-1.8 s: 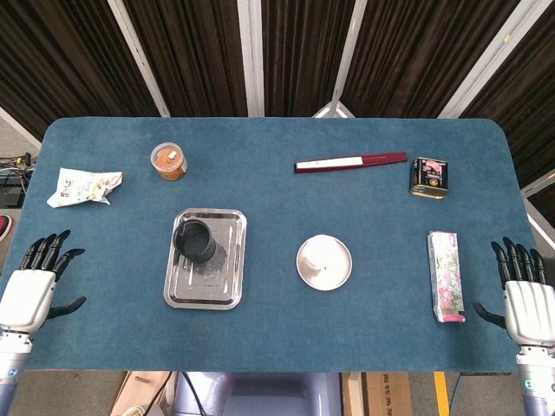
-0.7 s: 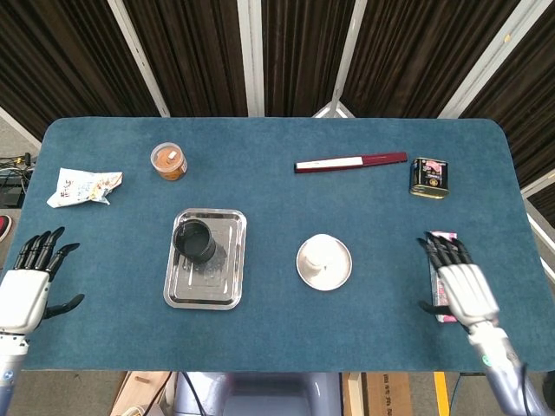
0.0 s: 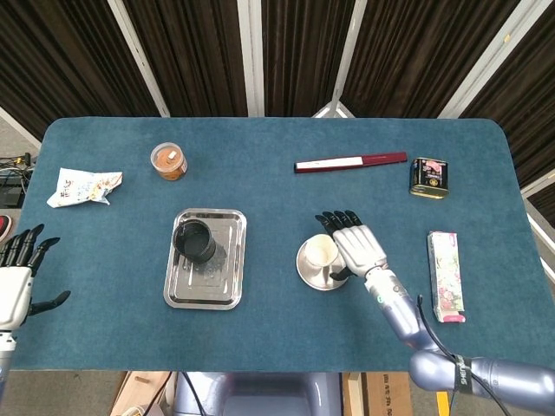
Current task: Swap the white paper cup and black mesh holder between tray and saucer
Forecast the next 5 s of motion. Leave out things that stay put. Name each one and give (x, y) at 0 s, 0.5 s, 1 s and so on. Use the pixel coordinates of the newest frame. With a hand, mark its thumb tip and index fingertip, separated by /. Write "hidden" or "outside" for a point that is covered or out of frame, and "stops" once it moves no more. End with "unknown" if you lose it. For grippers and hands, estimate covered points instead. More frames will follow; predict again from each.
white paper cup: (321, 253) (319, 255) (309, 250) (289, 241) (277, 237) stops
left robot hand: (70, 292)/(60, 238) (69, 291)/(57, 237) (66, 289)/(52, 236) (61, 285)/(46, 233) (59, 283)/(44, 230) (57, 283)/(41, 230) (97, 278)/(94, 223) (144, 271)/(153, 216) (187, 265)/(200, 214) (198, 262)/(213, 221) (205, 264)/(220, 231)
right robot hand: (330, 275)/(316, 217) (324, 272)/(314, 230) (312, 265)/(304, 233) (293, 255)/(284, 222) (279, 252)/(271, 218) (284, 252)/(266, 198) (380, 293)/(378, 232) (443, 319)/(450, 254) (449, 316)/(459, 254) (449, 308)/(461, 247) (450, 306)/(464, 246)

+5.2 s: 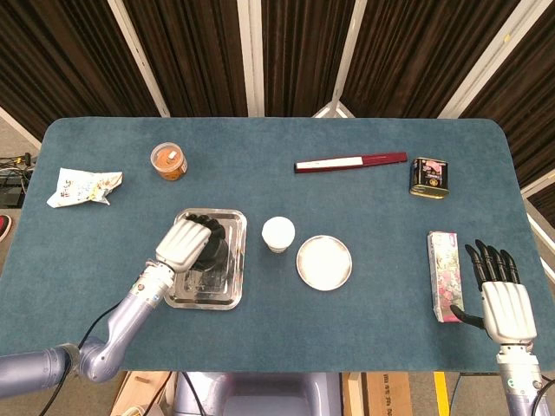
white paper cup: (278, 235) (278, 235) (278, 235) (278, 235) (278, 235) (278, 235) (278, 235) (278, 240) (276, 242) (272, 240) (254, 233)
black mesh holder: (207, 249) (248, 284) (264, 281) (271, 278) stops
left robot hand: (208, 266)/(225, 234) (247, 301)/(269, 270) (264, 301)/(287, 270) (273, 304)/(296, 268) (281, 293)/(304, 254) (295, 263)/(315, 221) (288, 248)/(304, 205) (283, 249)/(298, 210) (279, 249)/(290, 223) (271, 226)/(277, 218) (252, 218)/(255, 210)
right robot hand: (451, 306)/(466, 245) (456, 303)/(474, 243) (459, 302)/(479, 241) (462, 302)/(482, 241) (464, 300)/(485, 240) (465, 299)/(486, 239) (465, 298)/(487, 238) (467, 298)/(487, 237) (464, 298)/(487, 237) (461, 298)/(484, 238) (459, 298)/(481, 239)

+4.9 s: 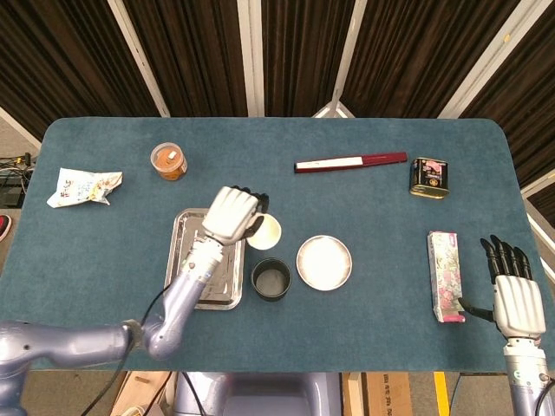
white paper cup: (264, 232) (216, 236) (201, 247) (199, 251) stops
black mesh holder: (271, 279) (271, 279) (271, 279) (271, 279) (271, 279) (271, 279) (271, 279) (271, 279) (274, 278) (305, 263) (337, 251)
left robot hand: (262, 218)/(265, 209) (213, 221)/(215, 214) (196, 234)/(198, 226) (198, 248)/(204, 220) (160, 248)/(161, 207) (92, 278)/(86, 234) (72, 282)/(62, 236) (68, 280)/(55, 234) (65, 278)/(50, 232) (66, 278)/(52, 232) (70, 279)/(57, 233)
right robot hand: (459, 298)/(481, 239) (459, 298)/(481, 239) (458, 299)/(479, 239) (458, 299)/(480, 239) (450, 302)/(468, 241) (386, 306)/(376, 245) (319, 309)/(291, 252) (291, 305)/(258, 253) (285, 298)/(256, 254) (315, 282)/(292, 241) (346, 270)/(326, 228)

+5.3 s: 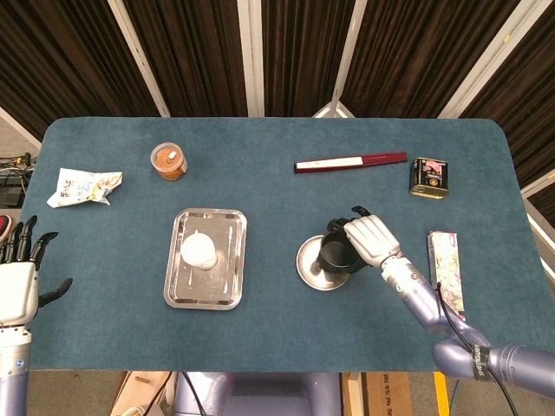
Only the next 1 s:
right robot hand: (349, 271)/(329, 230) (341, 275)/(317, 218) (385, 264)/(374, 204)

